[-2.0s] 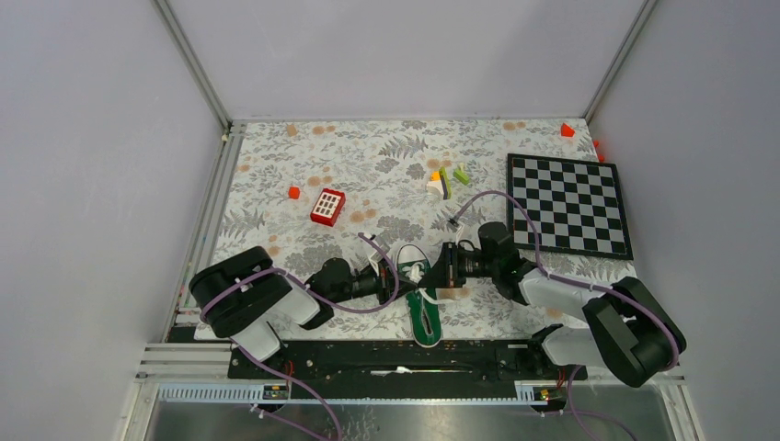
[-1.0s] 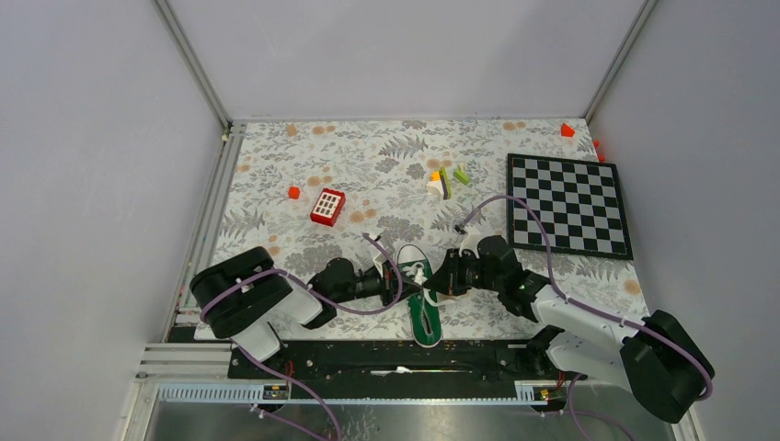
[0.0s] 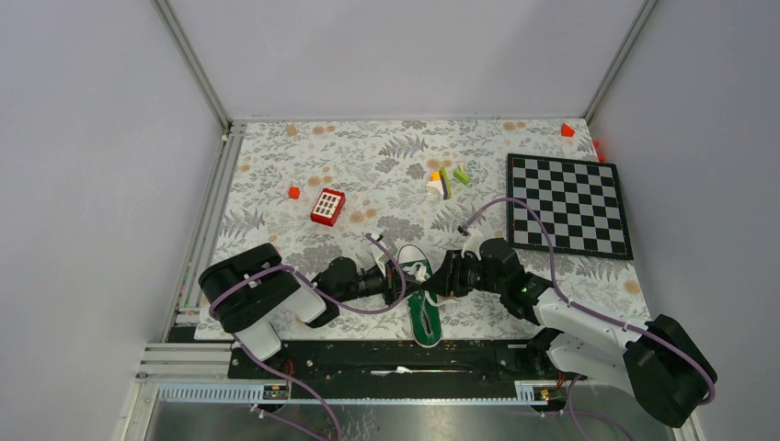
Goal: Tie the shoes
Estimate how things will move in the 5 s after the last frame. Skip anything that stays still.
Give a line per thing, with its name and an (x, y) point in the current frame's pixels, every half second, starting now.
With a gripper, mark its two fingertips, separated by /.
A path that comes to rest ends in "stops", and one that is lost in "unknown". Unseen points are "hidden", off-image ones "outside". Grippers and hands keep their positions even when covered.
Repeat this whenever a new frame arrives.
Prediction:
robot's right gripper: (422, 285)/(429, 284) (422, 286)/(434, 284) (426, 282)/(431, 281) (424, 280)/(430, 279) (424, 281)/(432, 280) (428, 278)/(435, 278) (429, 281)/(436, 281) (425, 274)/(432, 274) (425, 264)/(434, 263) (424, 266)/(432, 265) (418, 276)/(424, 275)

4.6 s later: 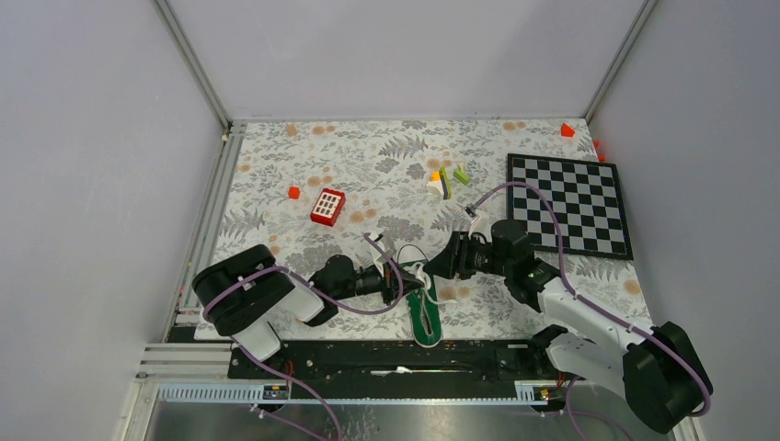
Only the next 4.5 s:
robot's right gripper: (423, 268)/(431, 267) (419, 276)/(424, 275) (421, 278)/(422, 278) (423, 284)/(429, 283) (421, 290)/(431, 287) (422, 288)/(425, 287) (424, 286)/(424, 286) (421, 280)/(425, 279) stops

